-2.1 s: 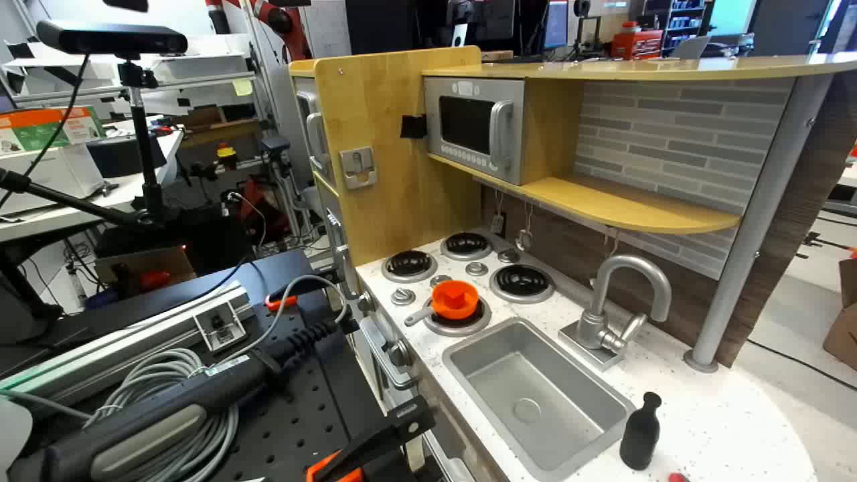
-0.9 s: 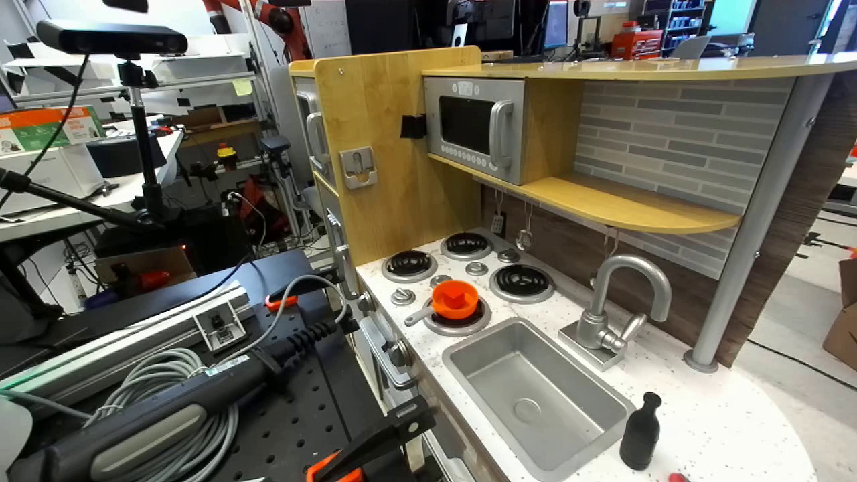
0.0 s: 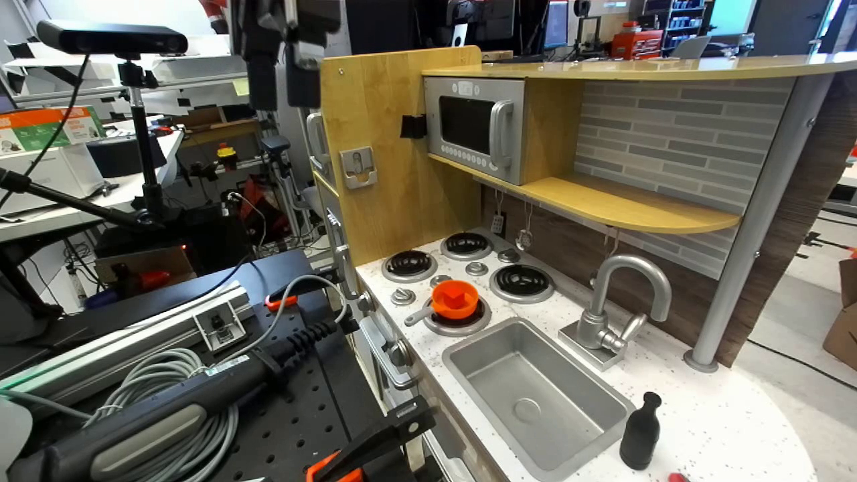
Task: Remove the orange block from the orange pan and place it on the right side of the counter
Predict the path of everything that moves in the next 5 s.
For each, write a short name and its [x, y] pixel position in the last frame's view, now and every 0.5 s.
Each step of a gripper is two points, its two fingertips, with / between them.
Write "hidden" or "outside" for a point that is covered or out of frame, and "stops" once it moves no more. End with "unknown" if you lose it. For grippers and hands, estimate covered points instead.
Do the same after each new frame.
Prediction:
gripper: [306, 109]/[269, 112] [397, 182]/[363, 165] [427, 242]/[397, 220] [453, 262]/[424, 239] [459, 284]/[432, 260] [468, 296]/[441, 273] [468, 302]/[444, 282] [460, 300]/[451, 292] [461, 300]/[451, 292] [460, 283]/[450, 276] [453, 286]/[443, 278]

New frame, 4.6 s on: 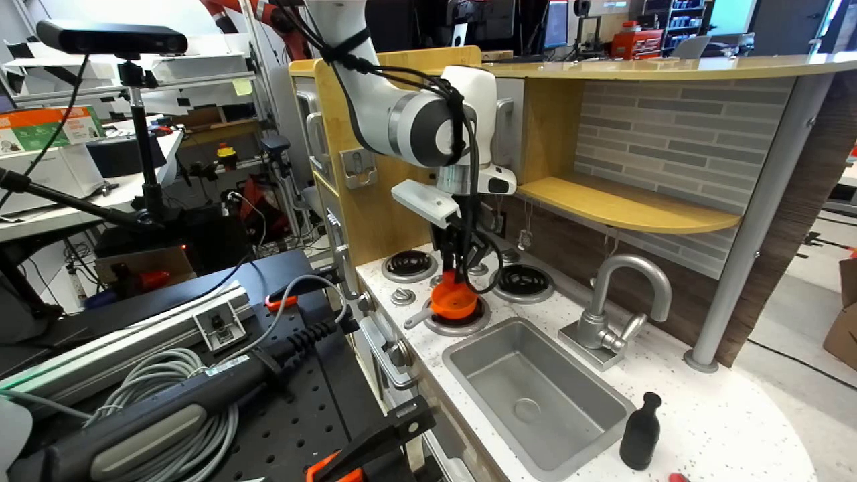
orange block: [451, 281] [442, 294] [445, 335] [480, 383] [534, 435] [570, 463] [592, 472] [606, 477] [610, 480] [595, 478] [577, 479]
gripper: [459, 281]/[449, 274] [450, 292]/[440, 283] [443, 340]/[435, 327] [483, 386]/[476, 367] [537, 445]/[533, 417] outside/[584, 463] outside/[593, 452] outside/[611, 477] outside outside/[598, 467] outside

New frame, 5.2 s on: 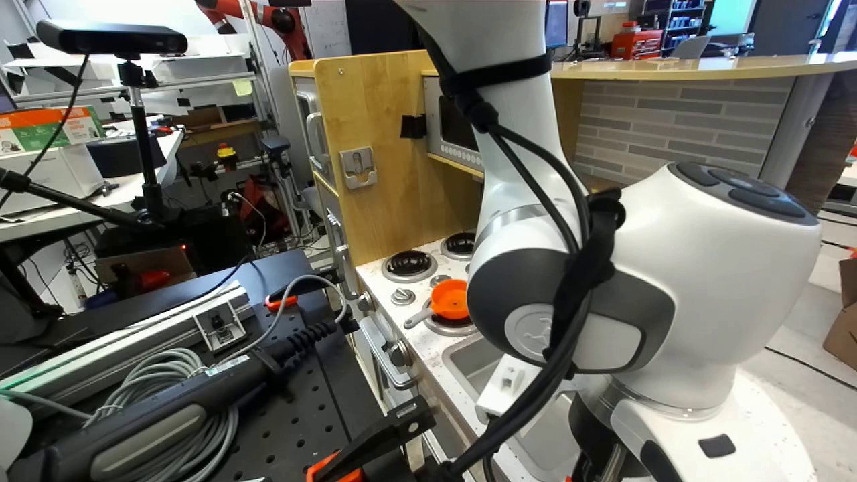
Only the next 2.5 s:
gripper: outside outside/[588, 476] outside/[570, 424] [500, 406]/[505, 346] [472, 306]/[455, 267] [443, 287]/[420, 252]

